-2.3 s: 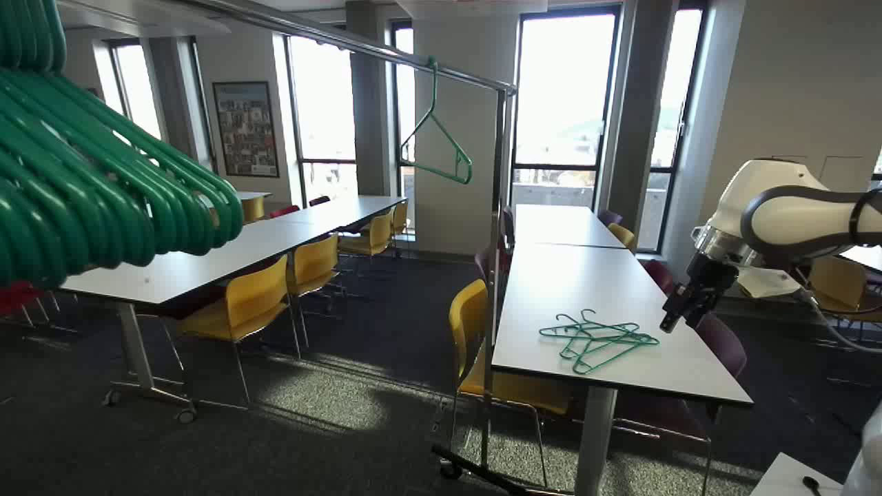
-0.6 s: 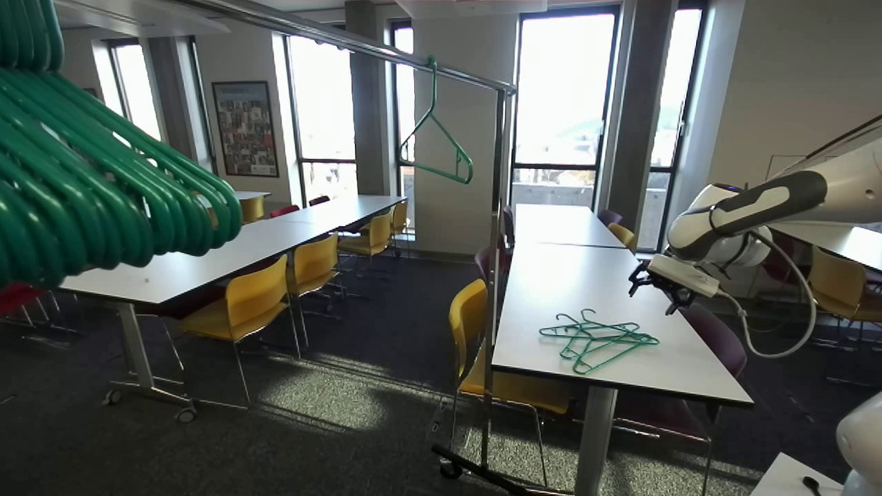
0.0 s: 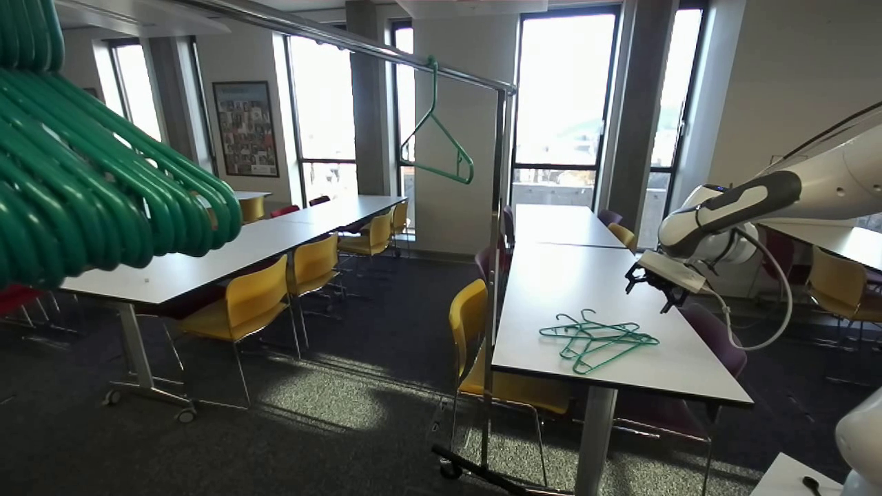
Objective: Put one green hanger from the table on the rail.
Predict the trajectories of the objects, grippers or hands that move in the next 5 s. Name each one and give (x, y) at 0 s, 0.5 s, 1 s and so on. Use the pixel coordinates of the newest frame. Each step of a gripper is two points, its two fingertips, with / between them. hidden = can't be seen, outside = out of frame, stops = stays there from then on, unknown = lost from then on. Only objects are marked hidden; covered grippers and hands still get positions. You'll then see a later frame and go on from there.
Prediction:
gripper: (660, 310)/(629, 293) (655, 307)/(626, 287) (644, 306)/(625, 284) (639, 309)/(627, 289) (620, 309)/(612, 292) (621, 313)/(614, 297) (620, 315)/(613, 299) (615, 321)/(610, 305) (612, 331)/(609, 316) (611, 335)/(609, 321) (612, 337)/(610, 323)

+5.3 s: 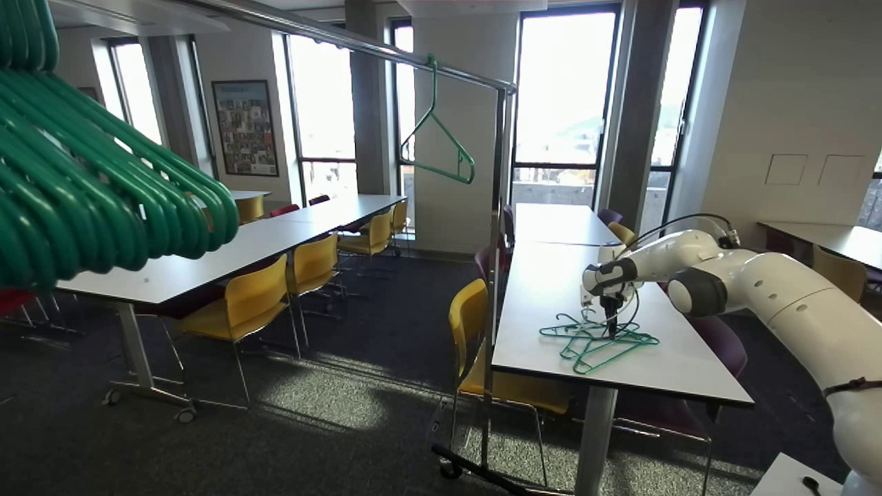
green plastic hanger: (597, 331) (597, 331) (599, 331) (599, 331) (598, 329) (583, 293) (566, 278) (568, 270) (571, 262) (568, 249) (557, 225)
gripper: (613, 339)/(610, 325) (611, 341)/(609, 332) (611, 340)/(610, 337) (611, 341)/(611, 339) (610, 339)/(610, 337) (598, 305)/(597, 303) (579, 293)/(578, 291) (562, 289)/(561, 287) (577, 293)/(575, 291) (585, 281)/(582, 279) (559, 257)/(557, 255)

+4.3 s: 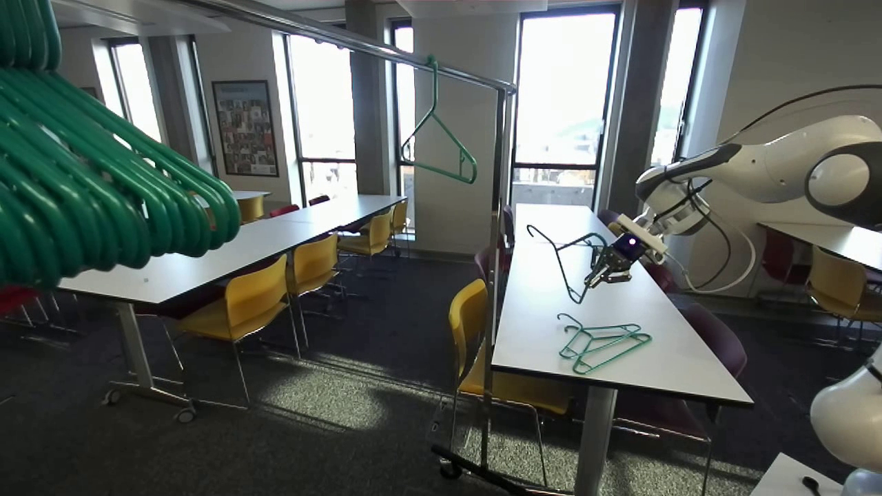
green plastic hanger: (572, 256) (561, 233) (550, 209) (587, 194) (598, 190) (606, 186) (602, 173) (566, 135) (535, 106) (521, 102) (509, 98)
gripper: (588, 289)/(586, 287) (567, 264)/(565, 261) (558, 247)/(555, 245) (579, 237)/(577, 234) (587, 229)/(586, 226) (590, 227)/(588, 223) (585, 222)/(584, 218) (550, 167)/(550, 163) (505, 144)/(504, 141) (499, 134)/(497, 130) (493, 141)/(491, 138)

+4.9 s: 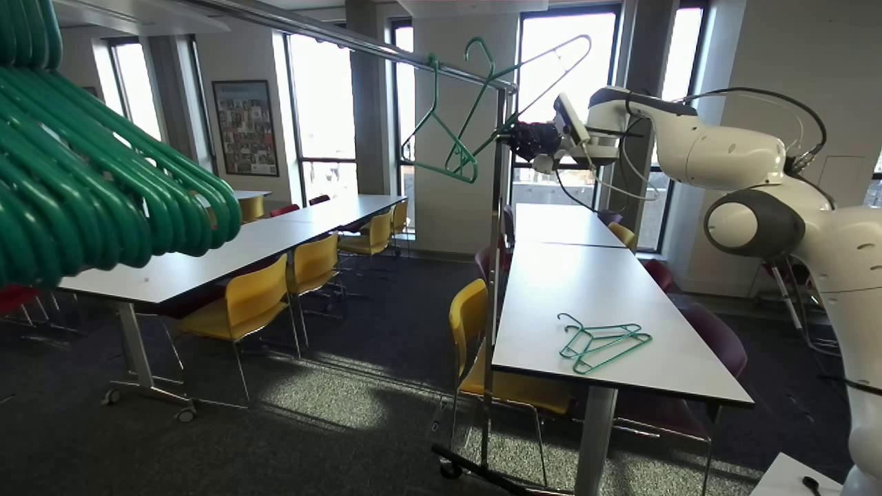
green plastic hanger: (509, 98) (510, 100) (512, 111) (518, 102) (525, 87) (528, 80) (526, 84) (521, 91) (519, 97) stops
gripper: (493, 140)/(491, 137) (495, 142)/(493, 139) (499, 154)/(497, 151) (504, 151)/(502, 147) (508, 129)/(507, 125) (508, 129)/(506, 125) (508, 130)/(506, 127) (505, 135)/(503, 132) (506, 141)/(504, 138) (512, 143)/(510, 141) (513, 147)/(511, 144)

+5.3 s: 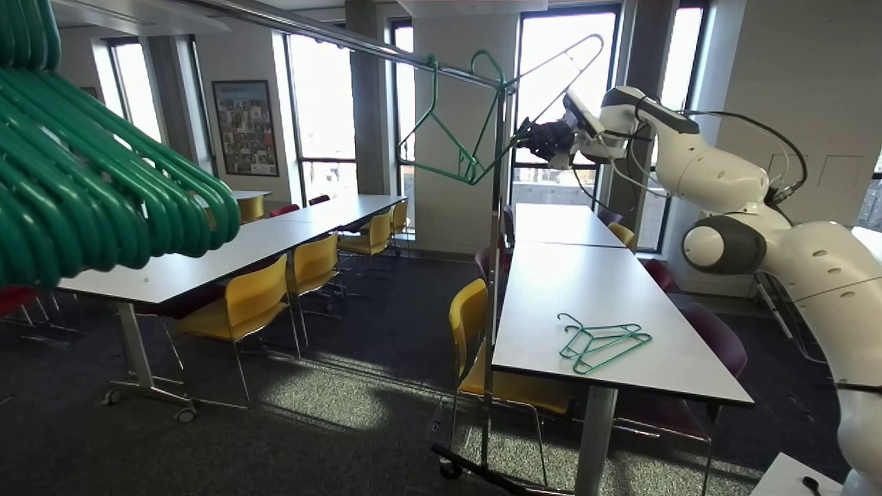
green plastic hanger: (525, 102) (527, 93) (520, 92) (510, 90) (507, 99) (512, 111) (516, 110) (517, 102) (518, 94) (460, 135) (461, 135)
gripper: (512, 146)/(510, 143) (515, 136)/(513, 133) (506, 135)/(504, 132) (502, 133)/(500, 130) (499, 137)/(497, 135) (505, 157)/(503, 154) (518, 167)/(509, 149) (534, 170)/(521, 136) (534, 165)/(525, 133) (521, 147)/(513, 116) (532, 148)/(520, 122)

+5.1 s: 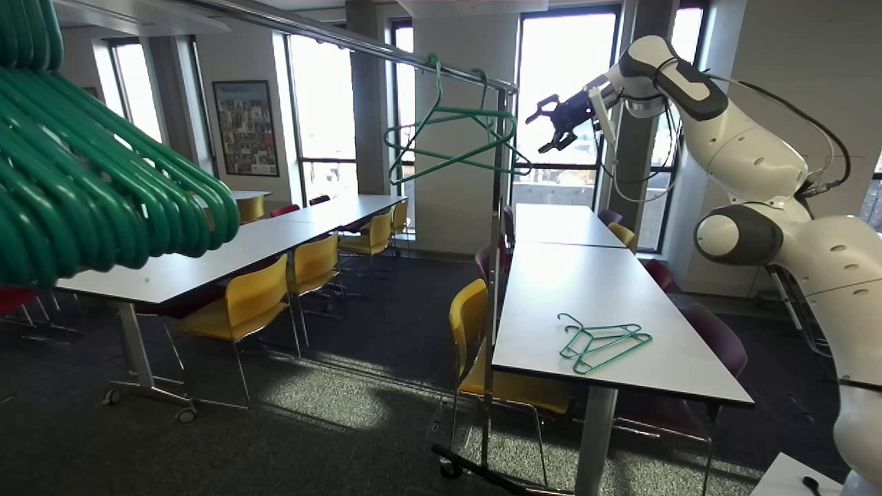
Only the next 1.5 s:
green plastic hanger: (462, 135) (486, 134) (471, 132) (483, 136)
green plastic hanger: (442, 128) (426, 135) (445, 134) (430, 136)
gripper: (538, 152)/(524, 127) (591, 183)/(569, 166) (626, 200)/(603, 187) (626, 201)/(603, 187)

